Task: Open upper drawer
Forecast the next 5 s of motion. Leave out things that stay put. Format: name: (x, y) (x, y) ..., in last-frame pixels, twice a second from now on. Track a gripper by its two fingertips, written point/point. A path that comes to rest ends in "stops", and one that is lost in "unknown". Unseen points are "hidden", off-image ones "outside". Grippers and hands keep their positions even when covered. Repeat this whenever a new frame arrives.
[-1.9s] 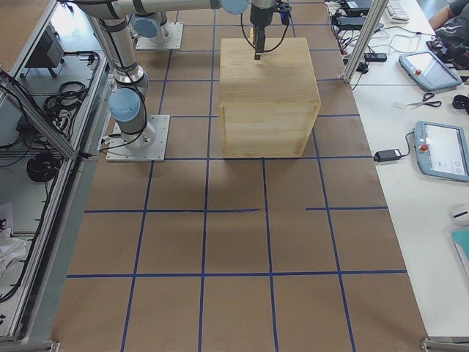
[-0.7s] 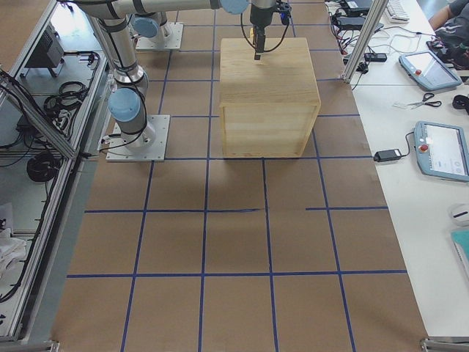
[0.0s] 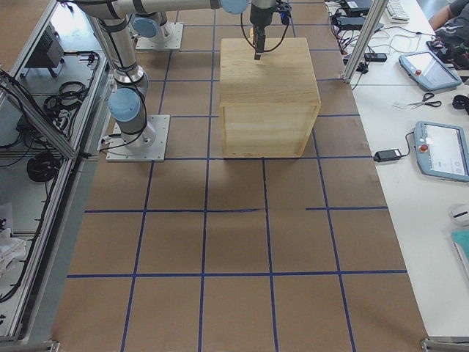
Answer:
right gripper: (260, 25)/(260, 21) (261, 34)/(261, 29) (261, 41)/(261, 37) (261, 46)/(261, 42) stops

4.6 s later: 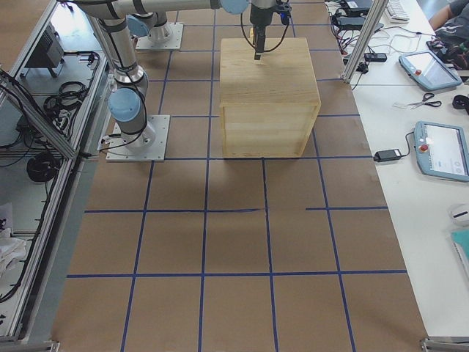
right gripper: (262, 47)/(262, 43) (262, 45)/(262, 41) (262, 43)/(262, 39) (262, 45)/(262, 41) (262, 46)/(262, 42) (262, 47)/(262, 43) (262, 48)/(262, 43) (262, 48)/(262, 43) (262, 48)/(262, 43) (261, 43)/(261, 39) (261, 37)/(261, 33)

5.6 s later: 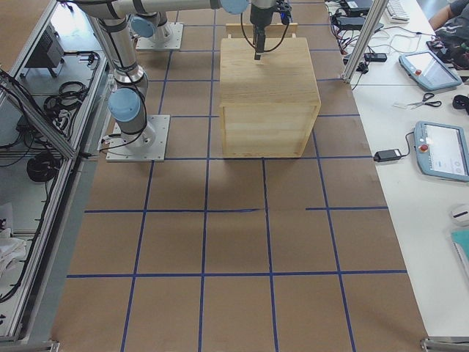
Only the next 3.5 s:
light wooden upper drawer: (263, 54) (263, 51) (262, 48) stops
right gripper: (261, 31)/(261, 26) (261, 28)/(261, 24) (260, 25)/(260, 21) (260, 24)/(260, 19) (260, 23)/(260, 18) stops

